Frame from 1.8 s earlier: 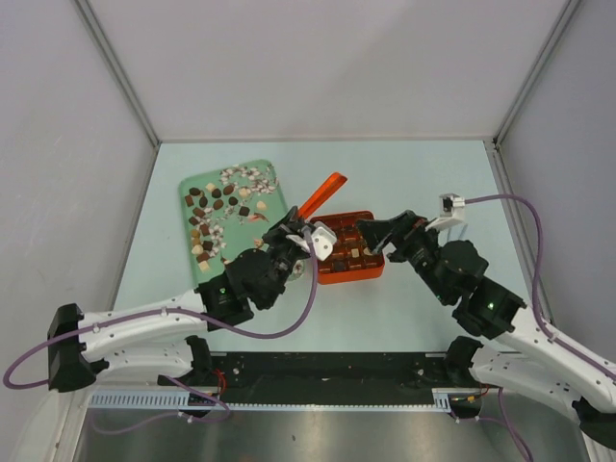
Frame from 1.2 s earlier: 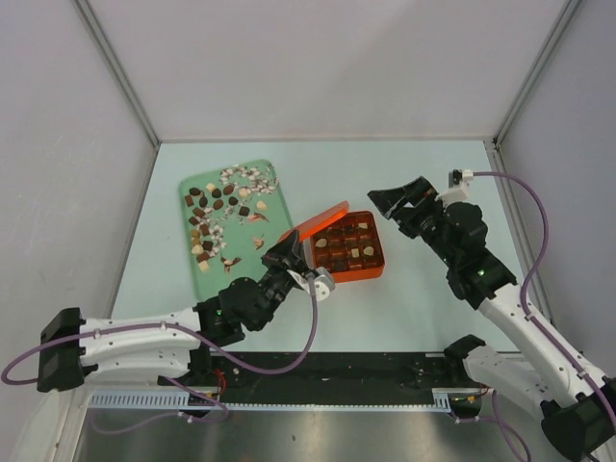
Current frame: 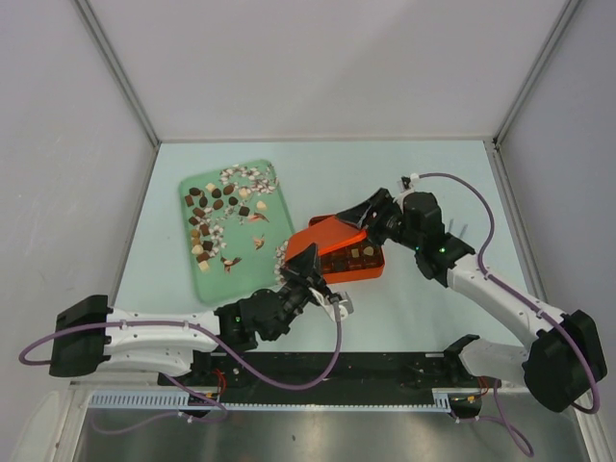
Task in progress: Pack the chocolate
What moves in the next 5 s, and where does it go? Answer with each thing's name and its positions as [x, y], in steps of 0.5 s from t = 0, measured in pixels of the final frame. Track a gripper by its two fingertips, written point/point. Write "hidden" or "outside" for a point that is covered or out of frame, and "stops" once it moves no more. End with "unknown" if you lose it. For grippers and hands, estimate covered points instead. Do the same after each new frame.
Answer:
orange box lid: [325, 238] [342, 240] [360, 232] [366, 236] [367, 223] [359, 226] [358, 230] [356, 235] [357, 238] [356, 239] [351, 237]
robot's left gripper: [318, 246]/[319, 247] [321, 248]/[331, 270] [332, 262]/[343, 290] [299, 244]/[328, 260] [315, 253]/[331, 250] [337, 257]/[347, 250] [345, 252]/[351, 244] [339, 257]/[343, 249] [337, 259]/[340, 252] [336, 255]/[338, 249] [324, 245]/[326, 242]
robot's right gripper: [338, 215]/[346, 226] [349, 207]/[355, 217] [359, 202]/[364, 211] [367, 206]/[371, 215] [374, 194]/[375, 202] [367, 197]/[367, 205] [364, 200]/[364, 209] [368, 207]/[368, 215] [368, 213]/[371, 221] [369, 217]/[372, 226] [368, 227]/[373, 236]

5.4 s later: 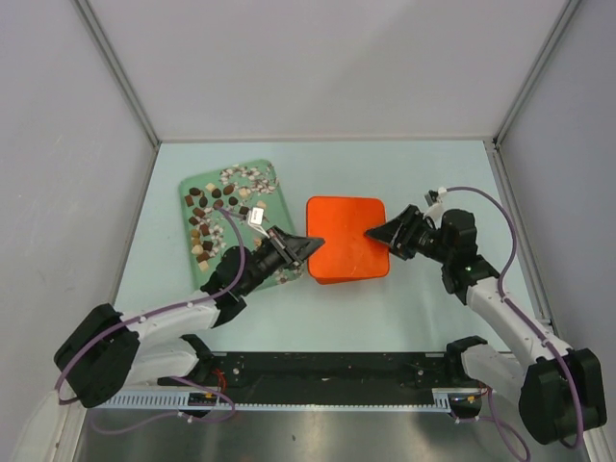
orange box lid: [347, 238] [354, 233] [360, 230] [355, 233] [350, 237] [349, 240] stops
robot's left gripper: [321, 239]/[322, 239] [327, 237]/[328, 237] [339, 230]/[339, 229] [335, 233]/[336, 233] [329, 238]/[330, 237] [322, 241]/[326, 238] [307, 240]/[319, 234] [300, 245]/[322, 238] [310, 252]/[330, 245] [315, 254]/[332, 248] [316, 255]/[333, 249]
robot's right gripper: [367, 231]/[374, 239] [375, 228]/[389, 238] [382, 229]/[400, 240] [378, 233]/[395, 244] [367, 238]/[384, 247] [363, 236]/[379, 243] [360, 237]/[378, 244] [357, 237]/[376, 243] [355, 235]/[376, 239] [355, 242]/[379, 245] [356, 241]/[380, 243]

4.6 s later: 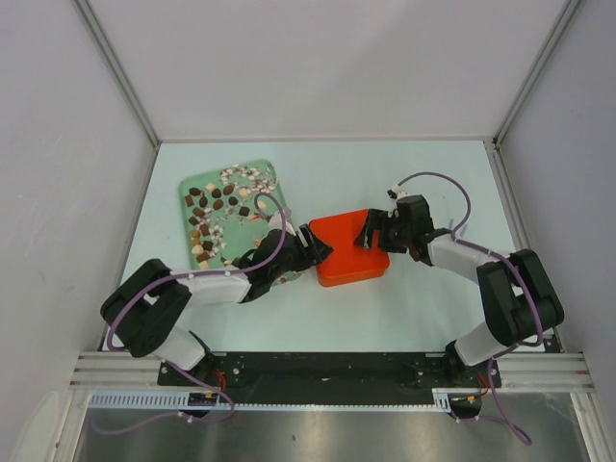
robot's left gripper: [315, 254]/[332, 248] [316, 255]/[333, 249] [316, 255]/[334, 249] [316, 253]/[335, 247] [310, 254]/[330, 247] [304, 247]/[326, 240] [305, 183]/[332, 182] [314, 195]/[338, 194] [319, 209]/[334, 208] [322, 215]/[331, 215] [320, 214]/[333, 213]
robot's right gripper: [355, 242]/[379, 245] [356, 239]/[380, 242] [355, 238]/[380, 240] [355, 240]/[380, 243] [351, 239]/[377, 241] [362, 228]/[389, 229] [362, 285]/[382, 277] [355, 292]/[361, 288] [351, 294]/[356, 289] [346, 283]/[352, 278] [345, 280]/[350, 275]

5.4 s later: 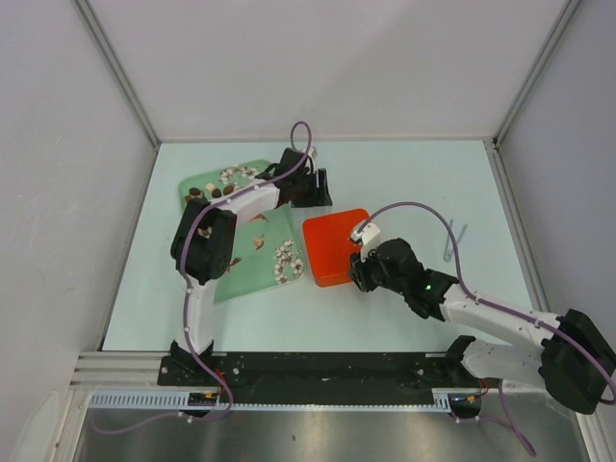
robot's left gripper: [314, 204]/[332, 203] [286, 201]/[311, 195] [299, 238]/[323, 232] [306, 248]/[330, 243] [310, 250]/[335, 245] [311, 250]/[336, 245] [309, 248]/[335, 244] [307, 254]/[337, 266] [305, 270]/[331, 283] [314, 274]/[332, 283] [315, 275]/[330, 282]
robot's right gripper: [348, 272]/[354, 267] [372, 245]/[387, 242] [372, 241]/[387, 242] [375, 238]/[391, 239] [374, 240]/[391, 241] [375, 243]/[388, 244] [377, 244]/[388, 245] [377, 238]/[392, 239] stops

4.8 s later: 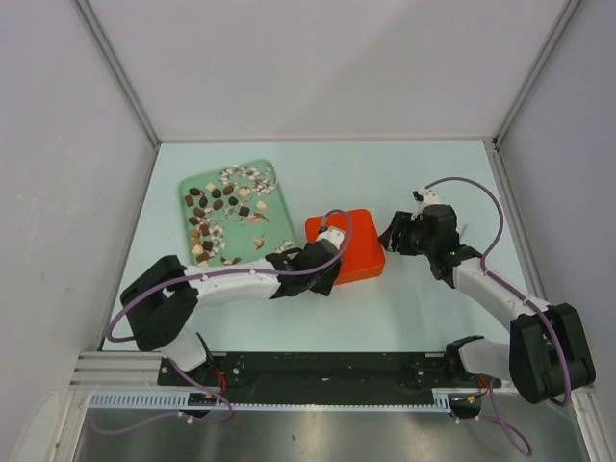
robot's left gripper: [315, 275]/[330, 282] [315, 273]/[329, 279] [315, 272]/[329, 278] [315, 272]/[329, 278] [315, 272]/[329, 278] [315, 268]/[328, 273] [314, 265]/[329, 270] [317, 236]/[333, 239] [317, 218]/[329, 220] [317, 210]/[328, 211] [319, 209]/[329, 210]
robot's right gripper: [380, 238]/[395, 239] [379, 238]/[395, 239] [378, 240]/[392, 241] [382, 253]/[387, 254] [382, 253]/[386, 253] [384, 246]/[392, 246] [377, 261]/[390, 261] [374, 241]/[384, 240] [367, 217]/[374, 217] [362, 207]/[369, 207] [366, 207]/[369, 207]

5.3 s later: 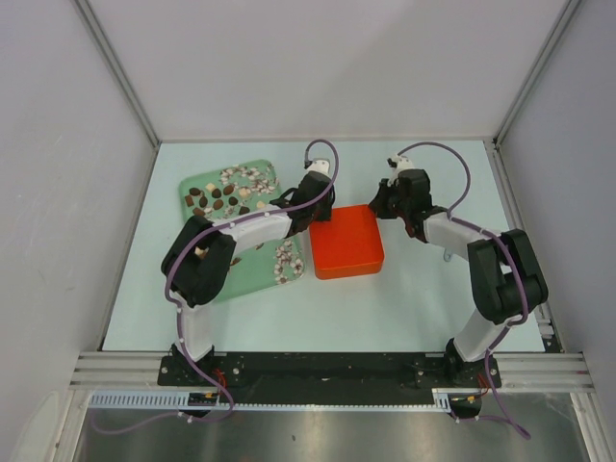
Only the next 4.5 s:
robot's left gripper: [319, 209]/[329, 210] [319, 209]/[330, 210] [319, 210]/[331, 211] [308, 218]/[331, 222] [300, 235]/[322, 239] [301, 236]/[322, 240] [301, 233]/[321, 237] [254, 200]/[280, 198] [165, 226]/[198, 216] [135, 258]/[169, 245]
robot's right gripper: [370, 205]/[370, 205] [367, 202]/[367, 202] [369, 205]/[369, 205] [376, 211]/[376, 211] [367, 203]/[367, 203] [366, 213]/[366, 213] [369, 213]/[369, 213] [418, 188]/[430, 189] [467, 207]/[504, 219] [478, 228]/[517, 240]

